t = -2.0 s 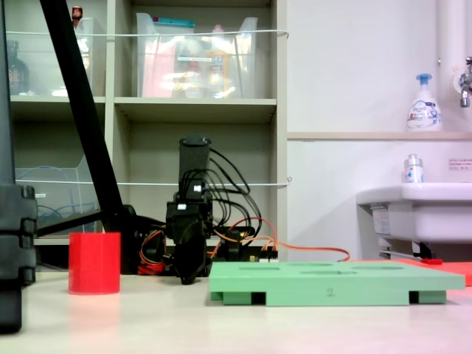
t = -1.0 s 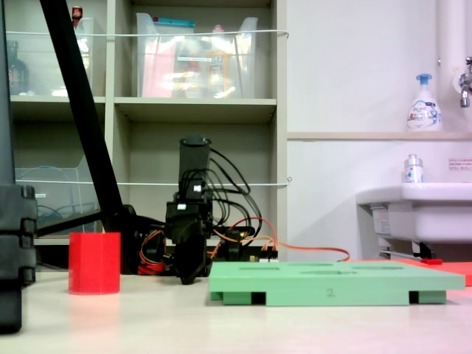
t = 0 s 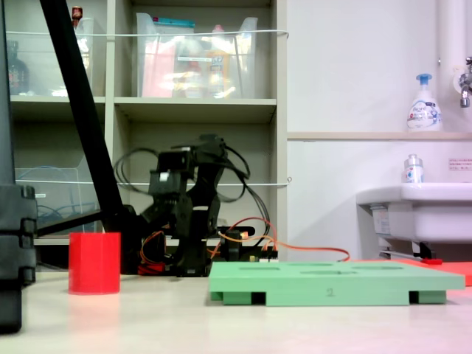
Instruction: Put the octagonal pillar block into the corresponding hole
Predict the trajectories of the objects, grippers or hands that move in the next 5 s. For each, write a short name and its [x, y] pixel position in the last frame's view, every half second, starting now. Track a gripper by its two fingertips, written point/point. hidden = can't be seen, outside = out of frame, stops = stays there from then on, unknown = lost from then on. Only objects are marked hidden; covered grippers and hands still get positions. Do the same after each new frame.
red octagonal block: [94, 263] [94, 263] [94, 263] [94, 263] [98, 260] [103, 251] [153, 221] [244, 206] [312, 223] [351, 228] [372, 235]
gripper: [171, 270]/[180, 269] [155, 217]/[171, 210] [142, 227]/[150, 233] [137, 236]/[136, 248] [139, 248]/[138, 260] [140, 245]/[140, 258] [155, 209]/[171, 209] [214, 200]/[265, 199] [267, 220]/[317, 219] [310, 228]/[358, 223] [320, 239]/[368, 233]

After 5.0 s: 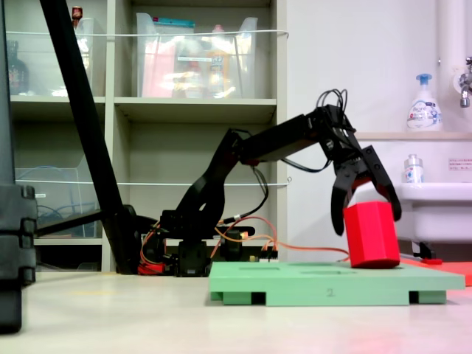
gripper: [320, 239]/[368, 233] [325, 241]/[372, 234] [328, 245]/[375, 239] [330, 248]/[377, 242] [319, 239]/[366, 234] [317, 235]/[364, 231] [321, 248]/[368, 244] [322, 251]/[369, 247] [318, 255]/[367, 251] [316, 255]/[364, 252] [313, 255]/[362, 252]

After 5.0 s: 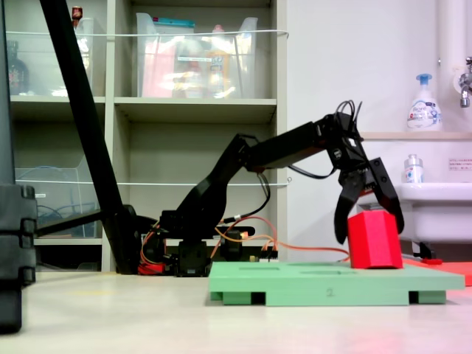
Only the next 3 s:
red octagonal block: [375, 243] [374, 248] [375, 256] [372, 259] [377, 265] stops
gripper: [313, 255]/[362, 252] [309, 255]/[358, 252] [307, 258]/[360, 254] [289, 247]/[363, 241] [276, 184]/[345, 171] [188, 118]/[212, 76] [180, 233]/[187, 207]

